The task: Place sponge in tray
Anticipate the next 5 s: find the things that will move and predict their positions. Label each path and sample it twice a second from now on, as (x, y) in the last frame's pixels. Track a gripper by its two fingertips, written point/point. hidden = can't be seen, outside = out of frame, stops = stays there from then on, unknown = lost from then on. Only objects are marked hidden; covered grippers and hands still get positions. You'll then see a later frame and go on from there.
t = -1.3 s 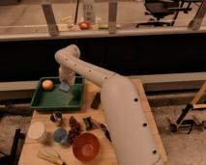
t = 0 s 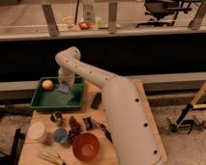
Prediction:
robot gripper: (61, 85)/(69, 88) (61, 86)/(69, 89) (60, 85)/(69, 88) (57, 83)/(71, 89) (54, 81)/(74, 89) stops

